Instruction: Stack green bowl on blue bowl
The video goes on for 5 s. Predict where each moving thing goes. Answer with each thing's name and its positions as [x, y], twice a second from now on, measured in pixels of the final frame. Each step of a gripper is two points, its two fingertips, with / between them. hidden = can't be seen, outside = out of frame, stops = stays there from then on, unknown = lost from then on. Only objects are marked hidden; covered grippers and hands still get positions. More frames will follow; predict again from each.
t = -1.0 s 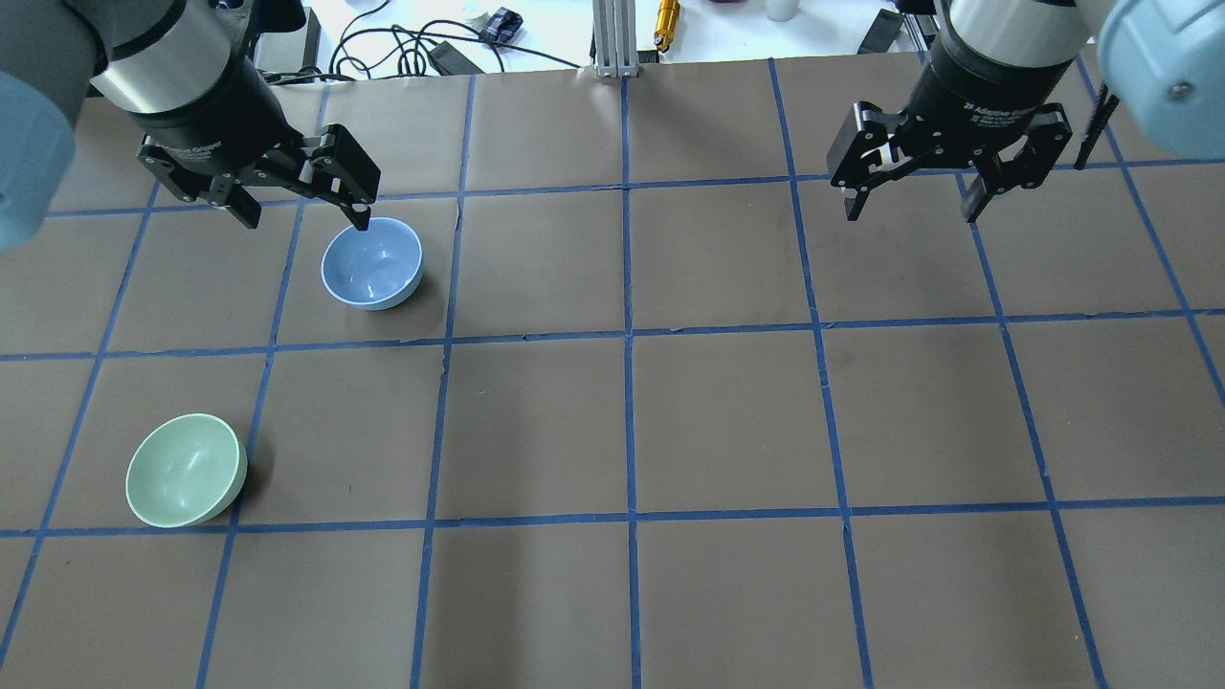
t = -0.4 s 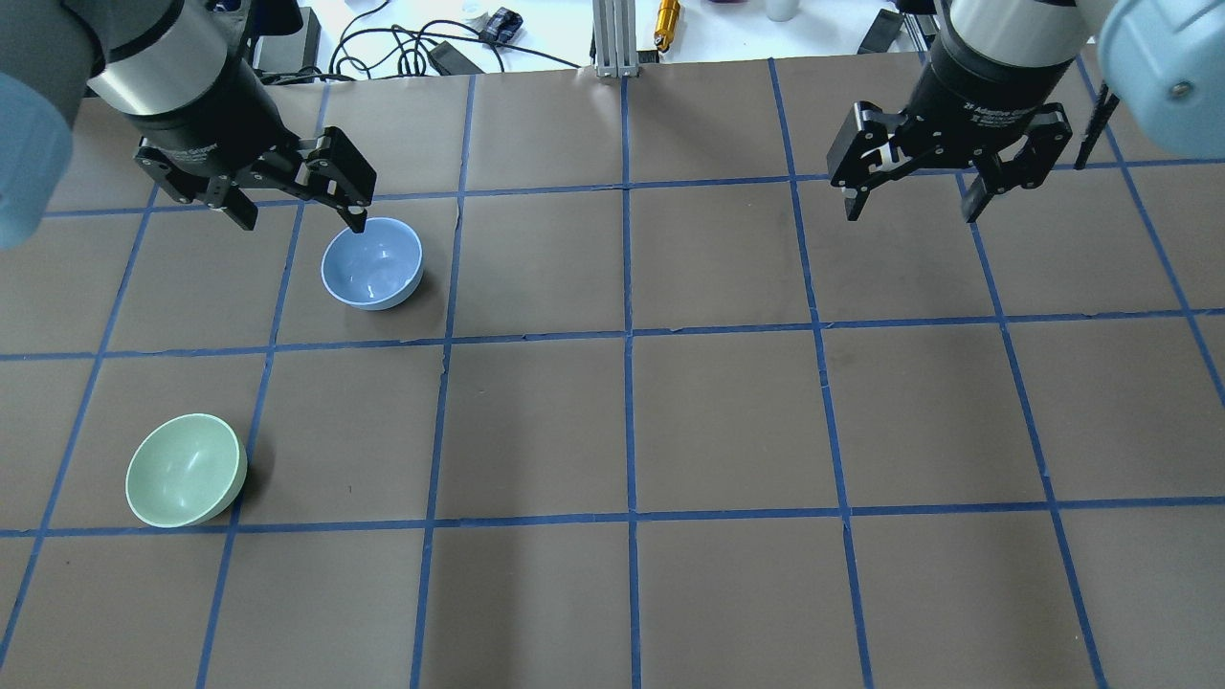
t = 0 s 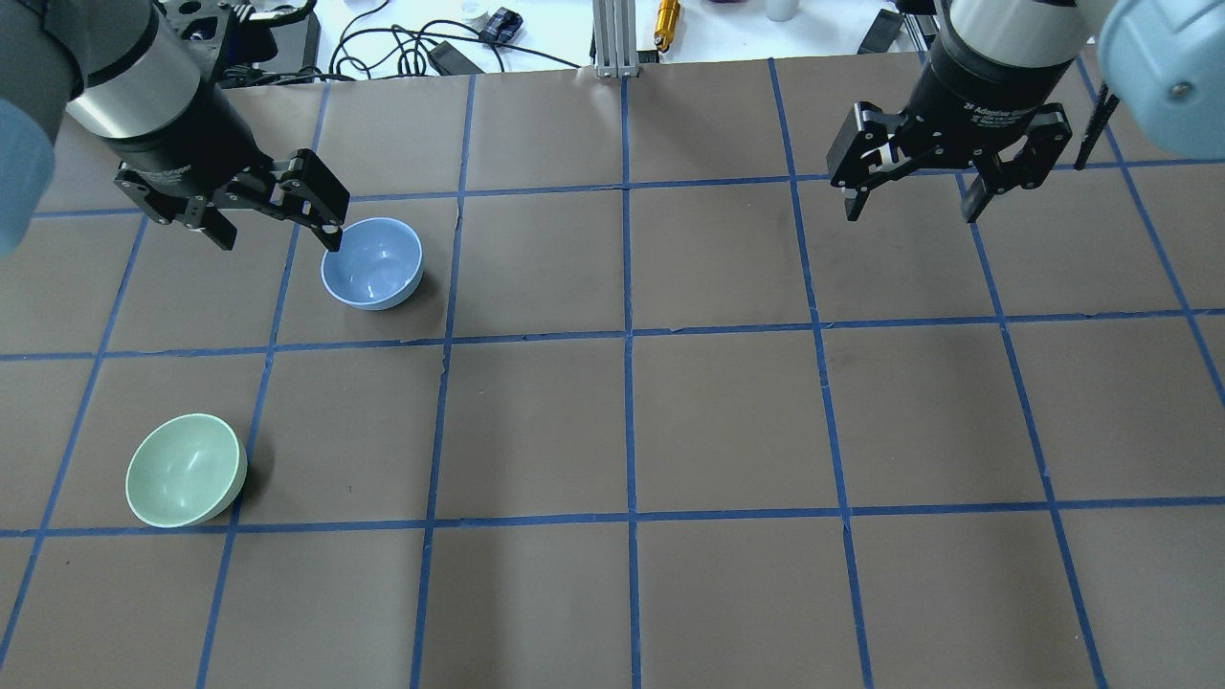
green bowl: [186, 471] [186, 471] [186, 471] [186, 471] [186, 471] [186, 471] [186, 471] [187, 469] [189, 464] [187, 436] [201, 384]
robot's left gripper: [241, 242]/[337, 243] [181, 272]/[275, 270] [105, 326]/[191, 320] [71, 401]/[147, 396] [95, 451]/[165, 445] [117, 466]/[175, 463] [126, 477]/[171, 473] [140, 483]/[161, 481] [142, 469]/[146, 469] [139, 446]/[142, 445] [167, 359]/[170, 359]

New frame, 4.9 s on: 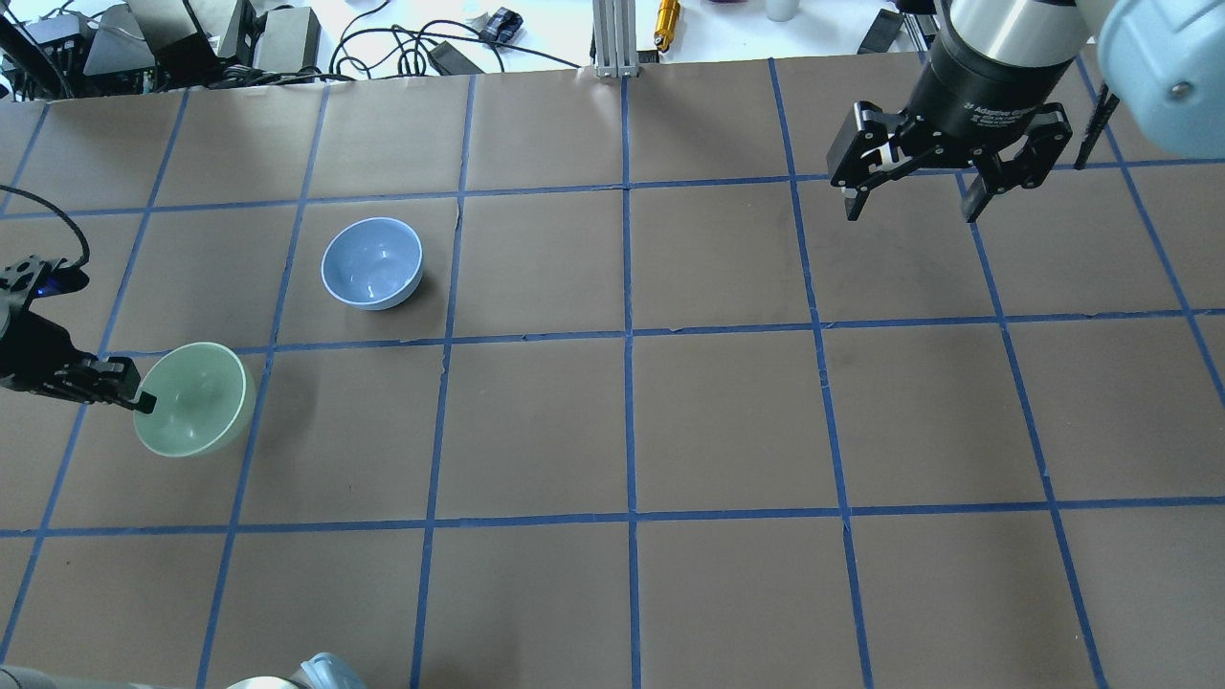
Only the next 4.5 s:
green bowl: [193, 400] [251, 281] [322, 237] [350, 235] [354, 242] [359, 249] [366, 256] stops
robot's left gripper: [163, 373]/[165, 373] [207, 288]/[210, 288] [282, 250]/[285, 249] [306, 249]/[309, 249] [306, 256]/[309, 255] [314, 261]/[317, 261] [304, 260]/[324, 255] [303, 240]/[344, 234] [298, 218]/[363, 208] [295, 227]/[396, 222]

